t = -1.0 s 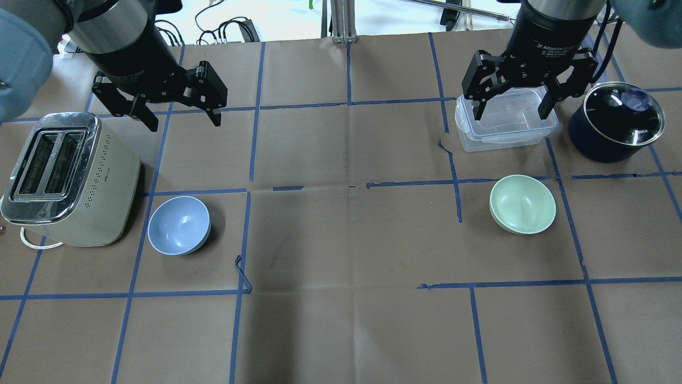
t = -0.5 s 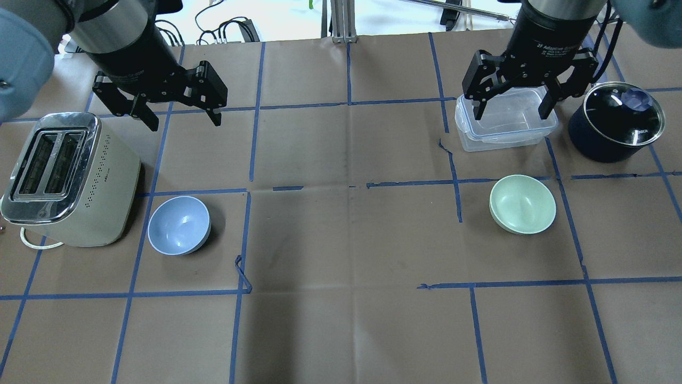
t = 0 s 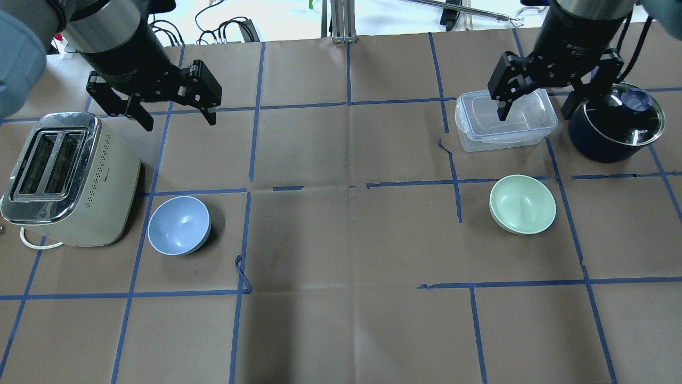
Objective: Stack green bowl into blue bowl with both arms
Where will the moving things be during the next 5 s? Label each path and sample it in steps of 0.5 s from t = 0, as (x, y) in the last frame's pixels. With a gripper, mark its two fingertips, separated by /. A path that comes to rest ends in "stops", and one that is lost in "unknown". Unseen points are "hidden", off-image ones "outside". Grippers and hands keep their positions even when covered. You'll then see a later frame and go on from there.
blue bowl: (179, 225) (179, 225) (179, 225) (179, 225) (179, 225) (187, 218) (225, 181) hidden hidden hidden (343, 166)
green bowl: (522, 204) (522, 204) (522, 204) (522, 204) (522, 204) (522, 204) (523, 203) (532, 192) (556, 148) (564, 130) (539, 132)
robot's left gripper: (155, 128)/(212, 122) (161, 172)/(211, 166) (183, 205)/(224, 203) (191, 222)/(227, 223) (202, 224)/(219, 225) (216, 211)/(218, 212) (294, 169)/(295, 170) (357, 164)/(359, 164) (365, 174)/(371, 175) (354, 166)/(383, 172) (286, 133)/(333, 140)
robot's right gripper: (506, 117)/(564, 117) (567, 121)/(623, 120) (579, 149)/(628, 148) (548, 190)/(591, 187) (533, 212)/(572, 209) (534, 215)/(564, 213) (548, 211)/(552, 211) (568, 181)/(570, 181) (589, 145)/(591, 145) (595, 133)/(597, 133) (579, 135)/(582, 135)

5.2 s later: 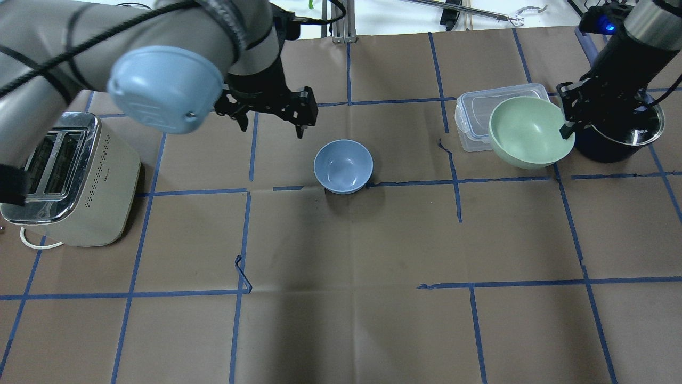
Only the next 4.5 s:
green bowl: (531, 132) (431, 132) (351, 137) (334, 152) (342, 159) stops
robot's left gripper: (250, 127)/(300, 132) (189, 123)/(244, 123) (185, 124)/(240, 123) stops
robot's right gripper: (562, 136)/(564, 136) (467, 134)/(469, 135) (374, 148)/(376, 148) (365, 158)/(367, 159) (371, 167)/(373, 167) (369, 164)/(372, 165) (362, 130)/(397, 140) (424, 110)/(474, 118) (476, 128)/(535, 131) (477, 134)/(537, 135)

